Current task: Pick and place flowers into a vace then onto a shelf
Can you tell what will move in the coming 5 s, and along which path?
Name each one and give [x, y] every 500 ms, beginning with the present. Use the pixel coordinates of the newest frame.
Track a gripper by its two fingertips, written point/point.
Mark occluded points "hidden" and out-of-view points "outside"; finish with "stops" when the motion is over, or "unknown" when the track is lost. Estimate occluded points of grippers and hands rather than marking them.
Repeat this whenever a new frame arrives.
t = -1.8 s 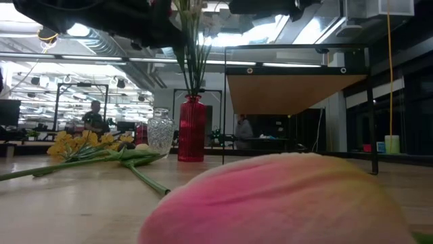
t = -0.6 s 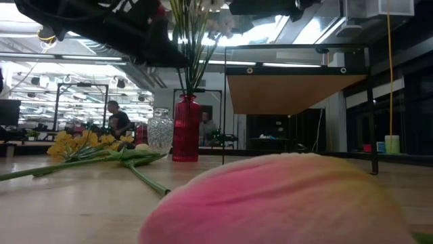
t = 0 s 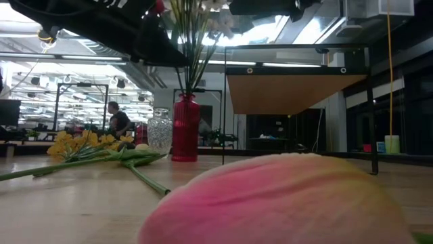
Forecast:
robot's left gripper: [185, 64]/[189, 63] [180, 58]/[185, 58] [180, 51]/[183, 50] [159, 48]/[154, 46] [115, 29]/[98, 23] [65, 74]/[65, 74] [70, 79]/[70, 79] [50, 79]/[50, 79] [49, 76]/[49, 76] [64, 80]/[69, 76] [55, 107]/[72, 103]
robot's right gripper: [231, 4]/[231, 5] [231, 4]/[231, 5] [231, 4]/[232, 5] [231, 4]/[231, 4] outside outside outside outside outside outside outside/[255, 0]

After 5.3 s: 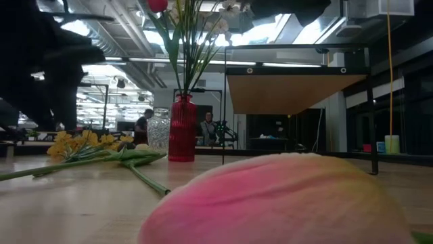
yellow flower bunch: [84, 148] [85, 148] [88, 147] [100, 134] [102, 96] [107, 57] [110, 25] [110, 12] [112, 12] [104, 8] [95, 3]
robot's left gripper: [53, 129]/[71, 129] [60, 150]/[80, 150] [64, 163]/[76, 162] [59, 153]/[60, 153] [75, 100]/[76, 100] [87, 65]/[87, 65] [99, 31]/[99, 31] [96, 27]/[96, 27] [91, 29]/[91, 28] [92, 9]/[92, 8] [89, 7]/[89, 7]
robot's right gripper: outside/[255, 0] outside outside outside outside outside outside [239, 8]/[238, 9] [224, 5]/[224, 6] [216, 18]/[216, 19] [215, 21]/[215, 22]

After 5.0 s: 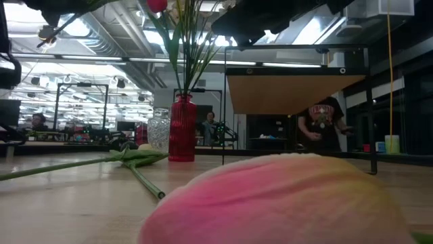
yellow flower bunch: [95, 3] [77, 3] [62, 4] [65, 5] [86, 5] [110, 3] [128, 3] [143, 5] [156, 12] [167, 22] [178, 32]
robot's left gripper: [89, 7]/[89, 7] outside outside outside outside outside outside [155, 17]/[155, 17] [154, 31]/[154, 31] [162, 48]/[162, 48] [176, 63]/[176, 62]
robot's right gripper: [215, 21]/[215, 22] [214, 24]/[213, 25] [213, 22]/[212, 23] [210, 18]/[210, 19] [210, 17]/[209, 18] [211, 18]/[210, 19] [212, 20]/[211, 21] [210, 17]/[209, 18] [206, 11]/[206, 12] stops

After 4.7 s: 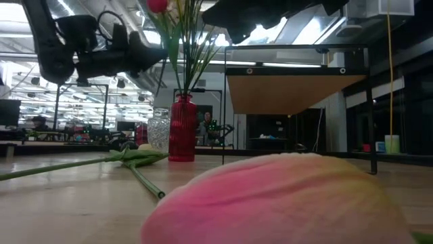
yellow flower bunch: [172, 26] [181, 36] [183, 38] [185, 45] [188, 52] [188, 54] [188, 54] [186, 56] [183, 60] [183, 62] [185, 69]
robot's left gripper: [168, 54]/[168, 53] [177, 65]/[177, 65] [177, 69]/[177, 69] [178, 80]/[178, 80] [178, 81]/[178, 80] [176, 84]/[176, 84] [177, 82]/[177, 82] [177, 83]/[177, 83] [172, 87]/[172, 87] [172, 90]/[172, 89] [170, 97]/[172, 95]

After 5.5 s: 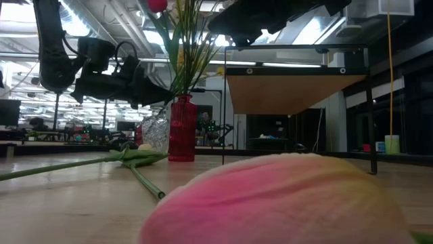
yellow flower bunch: [187, 75] [186, 79] [185, 80] [185, 80] [187, 80] [189, 77] [179, 66] [167, 61] [168, 68] [171, 72] [172, 76]
clear textured glass vase: [155, 131] [155, 131] [155, 131] [155, 131] [155, 131] [154, 131] [150, 131] [145, 131] stops
robot's left gripper: [171, 97]/[172, 95] [169, 99]/[171, 96] [168, 102]/[171, 100] [166, 92]/[169, 90] [174, 94]/[176, 93] [174, 95]/[174, 95] [171, 82]/[171, 82] [161, 77]/[161, 77] [162, 85]/[162, 85] [163, 90]/[164, 89] [162, 93]/[164, 92]

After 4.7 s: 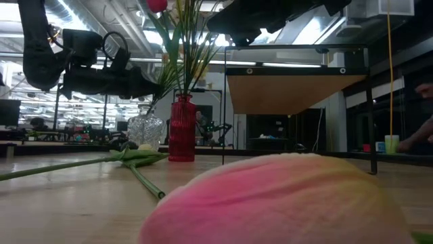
yellow flower bunch: [171, 73] [173, 77] [167, 78] [166, 79] stops
robot's left gripper: [162, 90]/[164, 89] [161, 93]/[165, 92] [155, 97]/[159, 96] [155, 95]/[159, 94] [151, 95]/[155, 94] [144, 92]/[148, 92] [143, 79]/[144, 78] [133, 61]/[133, 60] [117, 50]/[117, 50] [114, 32]/[114, 32] [117, 45]/[117, 45]
robot's right gripper: [211, 19]/[210, 20] [211, 19]/[211, 20] [212, 21]/[212, 22] [212, 21]/[211, 22] [212, 21]/[211, 21] [212, 20]/[211, 21] [211, 18]/[210, 19] outside outside outside outside

